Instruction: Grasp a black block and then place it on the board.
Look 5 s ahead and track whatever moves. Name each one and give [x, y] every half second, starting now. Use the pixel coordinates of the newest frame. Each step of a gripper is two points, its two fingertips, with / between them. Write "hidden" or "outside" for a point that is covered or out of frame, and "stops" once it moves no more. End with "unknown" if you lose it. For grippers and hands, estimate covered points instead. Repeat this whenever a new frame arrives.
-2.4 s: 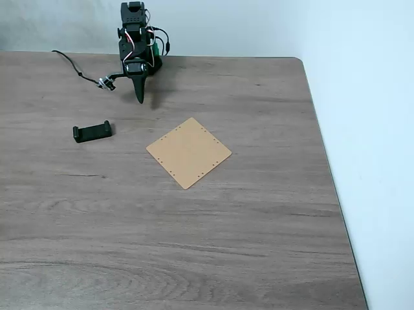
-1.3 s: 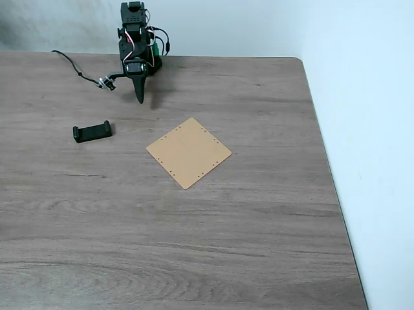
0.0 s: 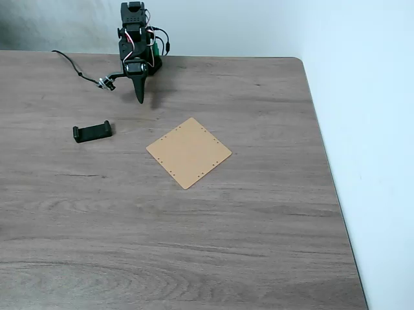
black clamp-shaped block: [92, 132] [92, 132] [92, 132] [92, 132] [92, 132] [92, 132] [92, 132] [92, 132] [87, 134] [78, 130] [80, 126]
gripper: [141, 105]/[141, 105] [140, 105]/[140, 105] [136, 101]/[136, 101] [123, 112]/[128, 113] [112, 118]/[126, 120] [104, 118]/[119, 119] [98, 120]/[112, 121] [96, 124]/[109, 124] [95, 128]/[104, 128] [95, 130]/[95, 130] [97, 127]/[97, 127]

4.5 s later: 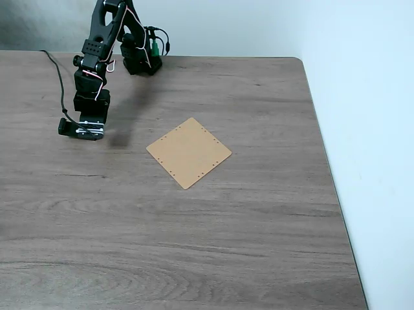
black clamp-shaped block: [78, 130] [80, 126] [116, 125] [163, 132] [175, 138] [179, 145] [186, 150] stops
gripper: [95, 130]/[95, 130] [97, 127]/[97, 127] [133, 126]/[133, 126] [179, 133]/[179, 133] [191, 139]/[191, 139] [196, 147]/[196, 147] [202, 148]/[205, 148] [197, 146]/[205, 146] [152, 115]/[152, 115] [130, 103]/[130, 103] [136, 103]/[136, 103]

